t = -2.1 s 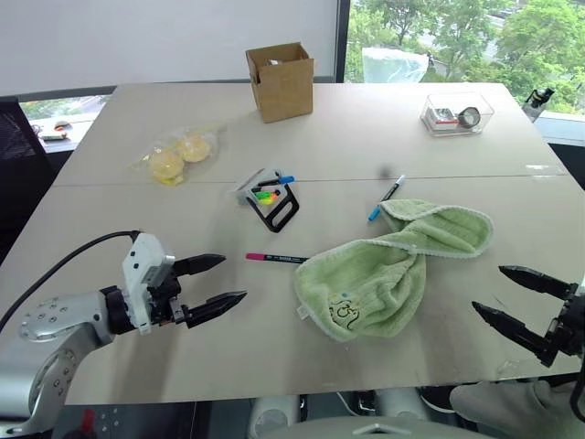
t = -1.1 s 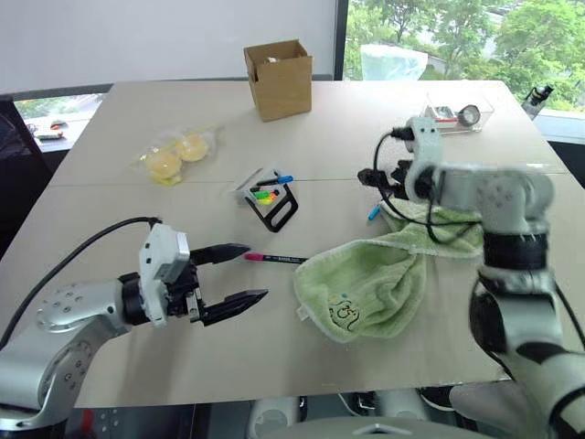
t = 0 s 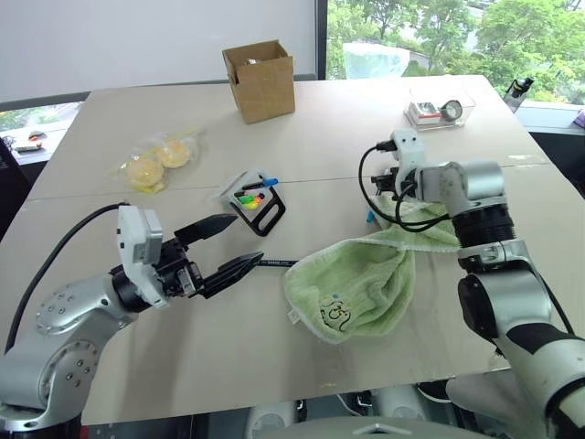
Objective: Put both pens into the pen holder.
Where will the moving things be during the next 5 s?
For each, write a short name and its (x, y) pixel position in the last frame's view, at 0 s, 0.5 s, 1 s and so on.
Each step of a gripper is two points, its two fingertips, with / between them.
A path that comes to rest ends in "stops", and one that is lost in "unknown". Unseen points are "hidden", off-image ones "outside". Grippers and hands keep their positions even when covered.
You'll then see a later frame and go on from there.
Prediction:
blue-capped pen: (378, 198) (374, 195) (369, 194) (371, 174) (357, 194) (342, 214) (327, 202) (297, 182) (283, 184) (274, 184) (265, 185)
left gripper: (238, 216)/(264, 253) (242, 218)/(268, 253) (245, 219)/(271, 253) (259, 205)/(283, 220) (305, 188)/(319, 191) (332, 189)/(339, 191) (325, 186)/(331, 189) (304, 168)/(310, 176) (298, 169)/(302, 182) (292, 166)/(301, 184) (287, 171)/(307, 213)
right gripper: (372, 178)/(377, 194) (369, 178)/(370, 192) (363, 187)/(359, 192) (367, 172)/(363, 177) (354, 190)/(351, 196) (339, 209)/(335, 216) (360, 208)/(351, 228) (408, 206)/(390, 253) (408, 199)/(390, 248) stops

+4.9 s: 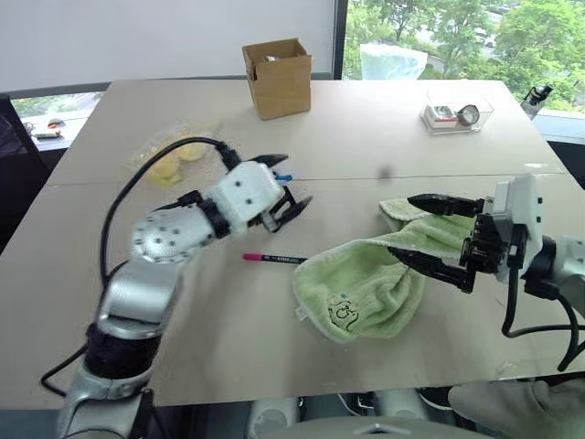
pink-capped pen: (287, 260) (287, 260) (287, 260) (287, 260) (287, 260) (287, 260) (287, 260) (290, 262) (354, 216) (322, 144) (309, 155)
green towel: (387, 268) (387, 268) (387, 268) (404, 262) (451, 248) (501, 240) stops
left gripper: (288, 155)/(313, 197) (285, 235)/(285, 278) (303, 238)/(302, 281) (304, 245)/(310, 290) (300, 247)/(312, 291) (311, 239)/(320, 278) (304, 242)/(309, 273) (307, 259)/(307, 269) (367, 200)/(372, 207) (327, 127)/(334, 138) (319, 144)/(324, 153)
right gripper: (407, 199)/(387, 248) (403, 203)/(384, 252) (415, 219)/(389, 255) (426, 234)/(407, 257) (459, 242)/(456, 248) (481, 236)/(474, 250) (448, 236)/(428, 287) (418, 254)/(400, 310) (430, 224)/(404, 275) (437, 215)/(412, 262) (431, 210)/(408, 261)

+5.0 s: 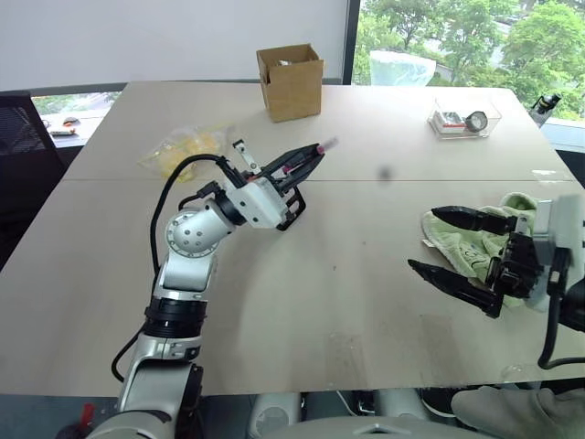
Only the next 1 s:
pink-capped pen: (309, 155) (290, 172) (272, 190)
left gripper: (319, 144)/(324, 153) (302, 143)/(318, 167) (287, 137)/(317, 181)

